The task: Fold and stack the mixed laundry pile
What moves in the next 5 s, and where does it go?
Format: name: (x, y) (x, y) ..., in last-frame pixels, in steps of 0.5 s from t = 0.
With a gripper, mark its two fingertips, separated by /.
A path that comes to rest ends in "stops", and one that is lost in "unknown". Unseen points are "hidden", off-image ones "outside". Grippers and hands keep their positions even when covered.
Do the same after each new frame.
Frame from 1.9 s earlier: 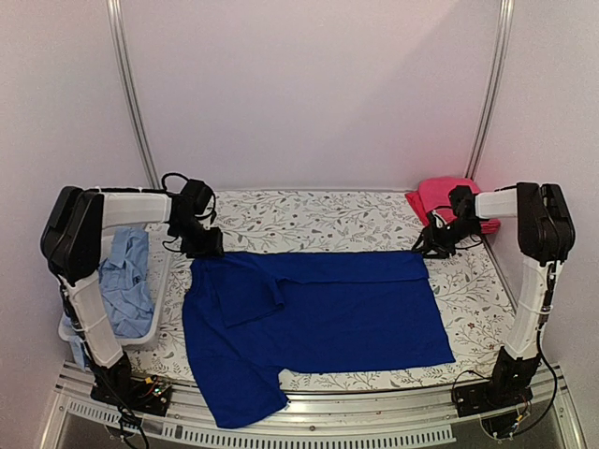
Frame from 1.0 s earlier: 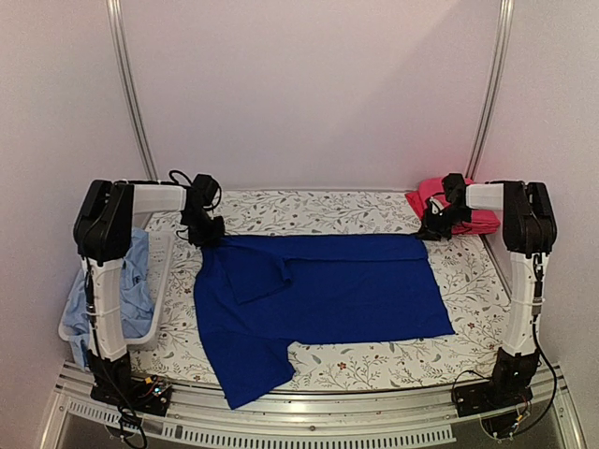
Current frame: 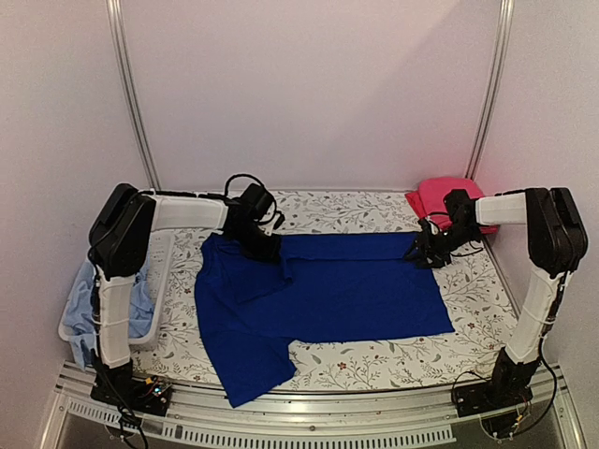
dark blue t-shirt: (301, 294) (301, 294) (301, 294) (301, 294) (301, 294) (301, 294) (301, 294) (301, 294) (301, 294) (302, 290) (304, 280)
robot's left gripper: (276, 261)/(279, 261) (263, 257)/(279, 260) (239, 307)/(258, 307) (226, 317)/(246, 313) (219, 320)/(239, 316) (215, 346)/(233, 343) (202, 368)/(217, 367) (205, 357)/(218, 354) (213, 355)/(213, 355) (209, 333)/(209, 333) (207, 293)/(207, 293)
robot's right gripper: (404, 258)/(416, 265) (402, 252)/(415, 260) (433, 298)/(448, 308) (445, 320)/(458, 329) (448, 324)/(456, 329) (450, 326)/(450, 327) (450, 326)/(450, 327) (450, 326)/(450, 327) (450, 323)/(450, 323) (452, 305)/(452, 305) (450, 295)/(450, 295)

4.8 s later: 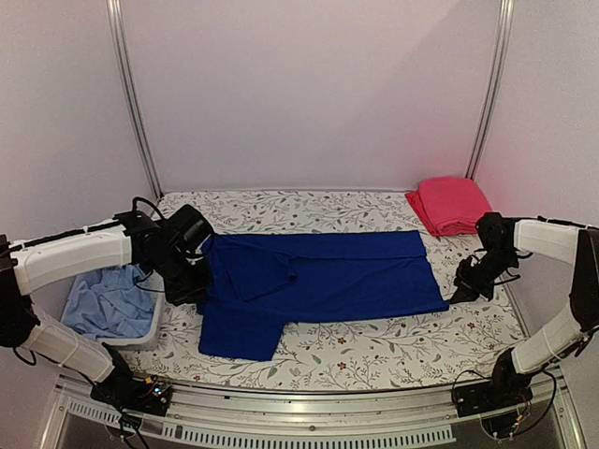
dark blue t-shirt: (303, 283) (307, 273) (307, 273) (307, 272) (307, 272) (307, 272) (307, 272) (307, 272) (311, 270) stops
robot's left gripper: (207, 300)/(207, 300) (207, 278)/(207, 278) (210, 274)/(210, 274) (213, 275)/(213, 275) (211, 269)/(221, 265) (216, 287)/(230, 282) (202, 331)/(216, 325) (219, 321)/(221, 320) (234, 265)/(234, 265) (237, 239)/(237, 239) (239, 239)/(239, 239)
robot's right gripper: (452, 301)/(453, 301) (444, 277)/(445, 277) (438, 267)/(439, 267) (435, 270)/(435, 271) (427, 258)/(442, 267) (397, 246)/(410, 255) (345, 279)/(356, 285) (344, 278)/(356, 283) (352, 274)/(363, 280) (359, 271)/(370, 277) (381, 250)/(393, 254)

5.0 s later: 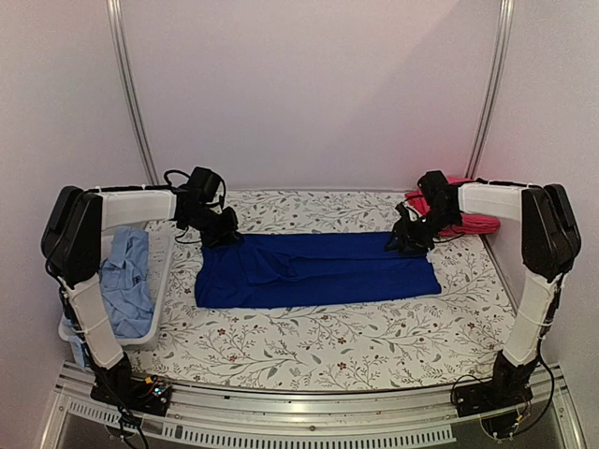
robot's left gripper: (239, 239)/(239, 239) (240, 239)/(240, 239) (240, 239)/(240, 239) (241, 226)/(241, 226) (241, 232)/(241, 232) (230, 239)/(237, 236) (264, 246)/(277, 247) (284, 264)/(294, 268) (285, 272)/(287, 274) (288, 263)/(288, 263) (287, 250)/(294, 253)
robot's right gripper: (385, 249)/(398, 254) (421, 261)/(436, 263) (424, 267)/(430, 268) (426, 267)/(427, 267) (427, 265)/(428, 265) (430, 261)/(433, 261) (425, 253)/(440, 257) (418, 254)/(432, 259) stops

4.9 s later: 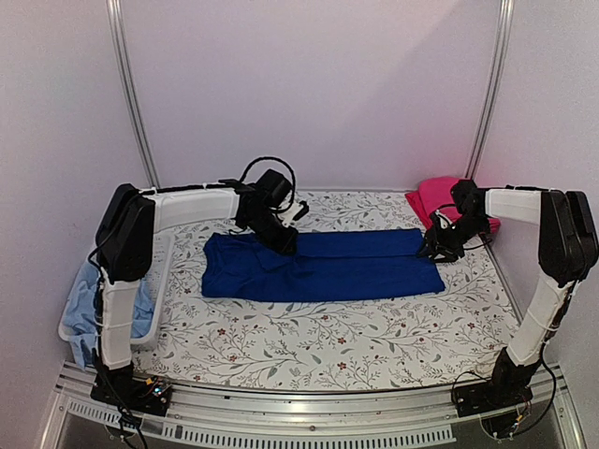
robot's left gripper: (289, 250)/(294, 252) (246, 256)/(256, 252) (256, 270)/(264, 264) (266, 271)/(270, 267) (279, 243)/(279, 243) (305, 232)/(309, 230) (259, 225)/(272, 220) (255, 223)/(265, 220) (266, 229)/(273, 227) (270, 230)/(270, 230) (279, 239)/(279, 239)
robot's right gripper: (417, 256)/(430, 261) (416, 256)/(429, 261) (416, 259)/(429, 264) (417, 260)/(430, 266) (418, 260)/(430, 266) (418, 262)/(430, 267) (414, 258)/(426, 264) (404, 254)/(415, 260) (407, 259)/(419, 265) stops

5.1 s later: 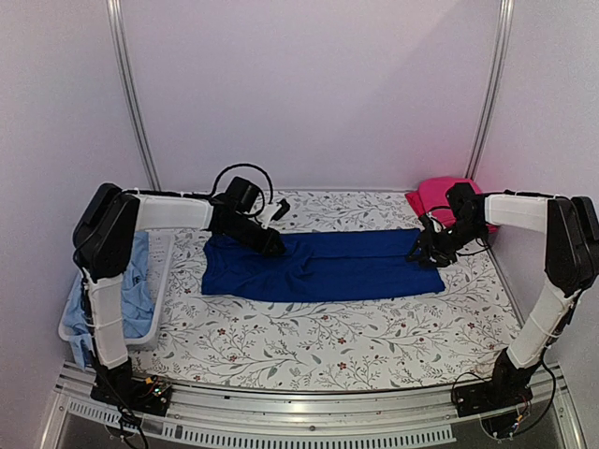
dark blue t-shirt: (316, 266) (316, 266) (316, 266) (315, 266) (314, 267) (315, 267) (323, 268) (330, 279) (330, 279) (320, 286) (313, 288)
robot's left gripper: (281, 250)/(283, 251) (223, 256)/(238, 255) (207, 285)/(223, 283) (204, 295)/(204, 295) (195, 278)/(211, 278) (232, 285)/(247, 285) (228, 283)/(242, 283) (250, 230)/(263, 229) (258, 241)/(271, 240) (277, 241)/(288, 240) (283, 227)/(295, 226)
robot's right gripper: (406, 260)/(418, 265) (403, 260)/(415, 266) (398, 269)/(409, 275) (400, 277)/(412, 282) (402, 281)/(414, 285) (389, 235)/(401, 239) (391, 264)/(402, 267) (375, 332)/(388, 333) (368, 296)/(380, 295) (351, 328)/(359, 328) (314, 327)/(324, 327)

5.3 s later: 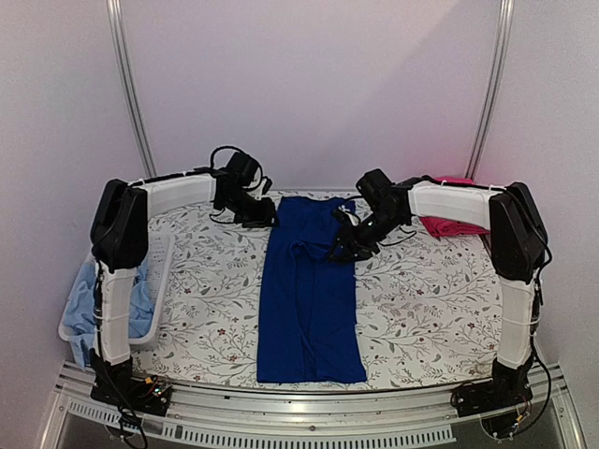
dark blue t-shirt: (310, 288) (310, 288) (318, 272) (319, 270) (320, 269) (320, 269) (320, 269) (320, 271) (321, 276) (320, 263) (320, 252)
robot's left gripper: (267, 227)/(279, 226) (275, 253)/(285, 253) (281, 232)/(290, 231) (252, 205)/(282, 205) (239, 206)/(271, 203) (255, 340)/(272, 340) (262, 349)/(273, 348) (273, 353)/(276, 353) (288, 357)/(288, 357) (287, 297)/(287, 297) (286, 254)/(286, 254)
robot's right gripper: (327, 261)/(337, 263) (328, 263)/(337, 264) (337, 241)/(345, 243) (347, 204)/(372, 206) (373, 199)/(396, 200) (381, 332)/(398, 335) (374, 344)/(386, 347) (370, 349)/(375, 350) (372, 353)/(373, 352) (359, 294)/(360, 294) (357, 257)/(358, 257)

